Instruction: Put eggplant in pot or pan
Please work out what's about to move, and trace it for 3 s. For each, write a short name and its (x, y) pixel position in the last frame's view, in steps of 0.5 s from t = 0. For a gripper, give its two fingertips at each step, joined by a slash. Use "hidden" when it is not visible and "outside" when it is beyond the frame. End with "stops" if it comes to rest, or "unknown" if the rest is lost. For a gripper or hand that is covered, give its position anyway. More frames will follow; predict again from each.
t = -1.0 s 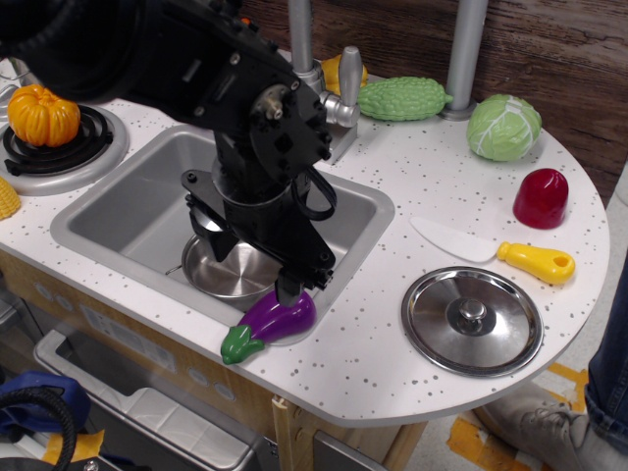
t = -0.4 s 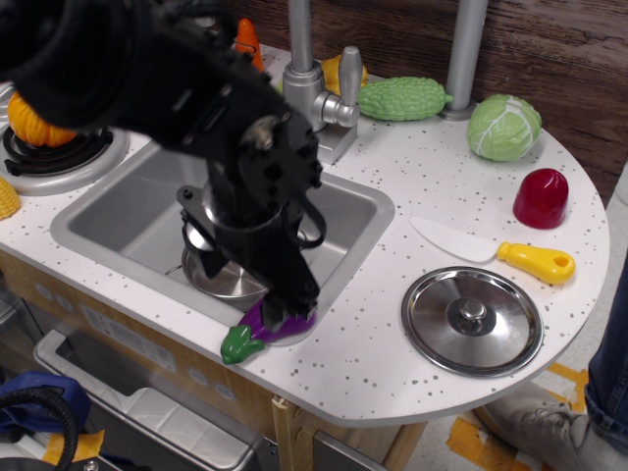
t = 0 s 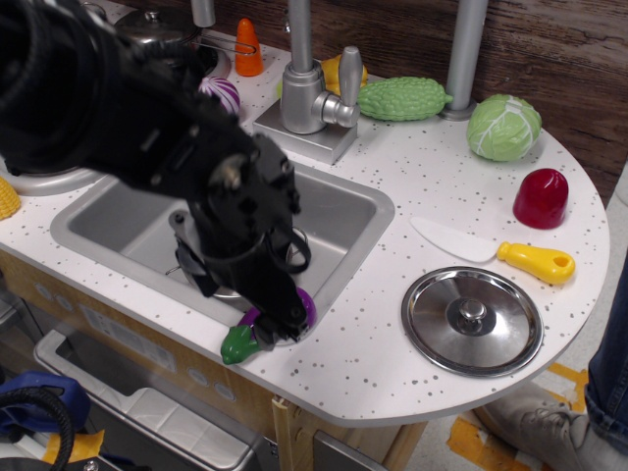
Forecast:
purple toy eggplant: (271, 323) (271, 323) (271, 323) (264, 315) (240, 250) (237, 224) (222, 214)
black robot gripper: (207, 293)/(264, 346) (211, 315)/(268, 363) (224, 325)/(275, 361) (236, 319)/(265, 348) (213, 254)/(243, 284) (210, 229)/(237, 252) (207, 226)/(231, 244)

